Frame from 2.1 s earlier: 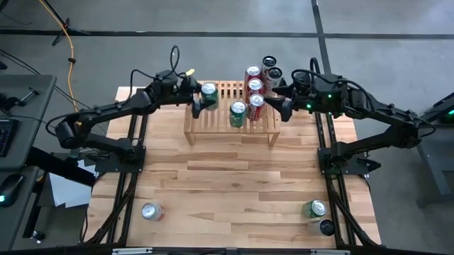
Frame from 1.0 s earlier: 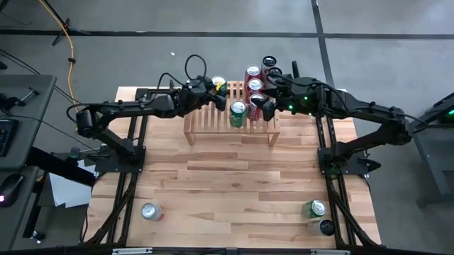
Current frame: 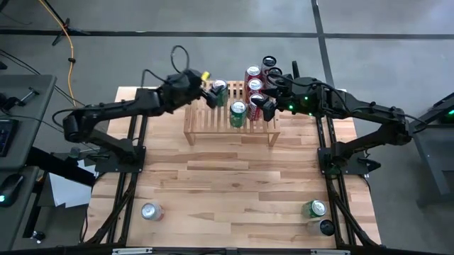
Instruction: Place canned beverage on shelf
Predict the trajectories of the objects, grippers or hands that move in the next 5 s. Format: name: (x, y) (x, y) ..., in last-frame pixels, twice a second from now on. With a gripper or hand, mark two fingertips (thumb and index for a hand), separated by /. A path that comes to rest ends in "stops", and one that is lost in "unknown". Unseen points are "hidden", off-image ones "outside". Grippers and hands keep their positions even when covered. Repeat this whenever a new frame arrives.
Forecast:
green soda can: (220, 94) (220, 94) (220, 94) (221, 93) (223, 95) (226, 96) (229, 97) (232, 98) stops
robot's left gripper: (211, 75)/(223, 86) (210, 78)/(213, 86) (213, 76)/(212, 90) (217, 79)/(216, 92) (223, 85)/(221, 99) (225, 86)/(225, 96) (232, 89)/(234, 101) (233, 90)/(235, 102) (234, 91)/(236, 103) (234, 87)/(237, 102) (214, 68)/(217, 84)
robot's right gripper: (252, 99)/(261, 91) (252, 100)/(260, 92) (251, 102)/(259, 94) (251, 102)/(259, 94) (251, 102)/(259, 94) (251, 102)/(259, 94) (251, 102)/(259, 94) (251, 102)/(259, 94) (250, 103)/(258, 94) (250, 103)/(258, 94) (252, 115)/(256, 105)

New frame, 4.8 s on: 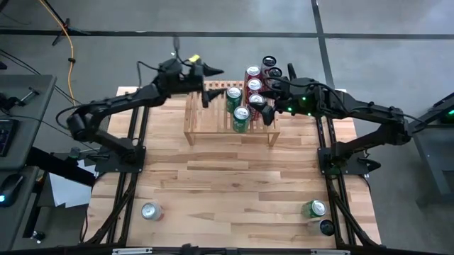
robot's left gripper: (224, 73)/(228, 89) (204, 70)/(206, 85) (202, 69)/(205, 81) (202, 69)/(205, 81) (203, 73)/(206, 84) (196, 71)/(198, 84) (184, 76)/(190, 90) (186, 81)/(191, 94) (187, 81)/(191, 95) stops
robot's right gripper: (250, 103)/(258, 93) (259, 138)/(259, 137) (246, 129)/(246, 129) (242, 125)/(242, 125) (241, 120)/(241, 120) (250, 115)/(250, 115) (267, 95)/(267, 95) (264, 98)/(264, 98) (263, 101)/(264, 95) (262, 118)/(264, 105) (291, 177)/(305, 168)

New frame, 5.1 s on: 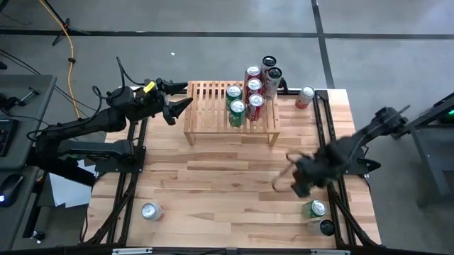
green soda can: (314, 209) (314, 209) (314, 209) (289, 184) (262, 155) (240, 138) (226, 132) (219, 128) (212, 113) (202, 90) (200, 73)
robot's left gripper: (188, 84)/(193, 98) (188, 84)/(193, 98) (188, 84)/(193, 98) (189, 85)/(193, 98) (201, 91)/(204, 107) (217, 116)/(213, 133) (219, 121)/(217, 138) (221, 125)/(219, 142) (217, 120)/(216, 134) (186, 84)/(193, 96) (198, 71)/(209, 81)
robot's right gripper: (301, 195)/(318, 187) (310, 208)/(327, 201) (307, 212)/(323, 205) (310, 215)/(321, 208) (277, 177)/(282, 166) (242, 137)/(244, 123) (231, 138)/(231, 123) (228, 135)/(228, 119) (228, 133)/(227, 117) (242, 111)/(246, 90) (227, 72)/(239, 59)

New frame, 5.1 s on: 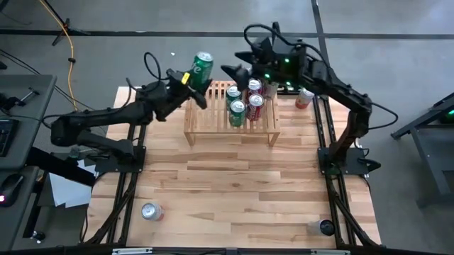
green soda can: (200, 71) (211, 70) (212, 72) (212, 72) (216, 71) (224, 68) (228, 68) (228, 73) (230, 75) (230, 76) (234, 75)
robot's left gripper: (200, 70)/(211, 79) (209, 66)/(221, 77) (210, 68)/(222, 79) (211, 68)/(223, 80) (208, 74)/(222, 89) (194, 73)/(204, 88) (191, 70)/(200, 83) stops
robot's right gripper: (223, 67)/(235, 55) (208, 72)/(219, 62) (207, 68)/(217, 60) (207, 68)/(216, 61) (211, 66)/(220, 57) (223, 70)/(231, 56) (221, 60)/(233, 50) (223, 67)/(236, 60) (225, 69)/(238, 63) (221, 70)/(234, 62) (223, 68)/(235, 59)

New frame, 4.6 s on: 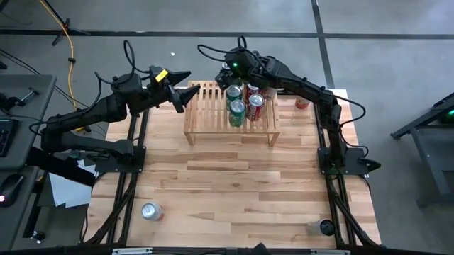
green soda can: (230, 76) (235, 75) (240, 73) (240, 73) (234, 78) (234, 82) (234, 83) (234, 85) stops
robot's right gripper: (223, 71)/(235, 62) (224, 69)/(236, 59) (233, 67)/(245, 58) (232, 65)/(243, 58) (228, 73)/(239, 65) (228, 76)/(240, 68) stops

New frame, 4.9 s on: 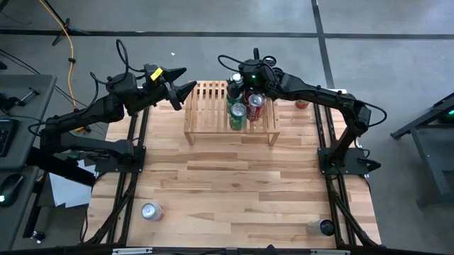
human hand: outside outside outside outside (319, 242)/(336, 237) (310, 239)/(328, 231) (302, 236)/(319, 226) (300, 239)/(318, 229) (301, 244)/(318, 232) outside outside
robot's left gripper: (187, 69)/(196, 81) (187, 69)/(197, 81) (187, 65)/(196, 77) (197, 67)/(206, 77) (160, 61)/(159, 73) (174, 67)/(179, 75) (188, 74)/(192, 82) stops
robot's right gripper: (228, 81)/(241, 72) (217, 71)/(228, 61) (236, 63)/(247, 48) (272, 36)/(280, 33) (280, 32)/(280, 32) (282, 42)/(282, 42) (264, 53)/(264, 53) (266, 59)/(266, 59) (264, 62)/(264, 62) (277, 56)/(277, 56) (288, 74)/(288, 74)

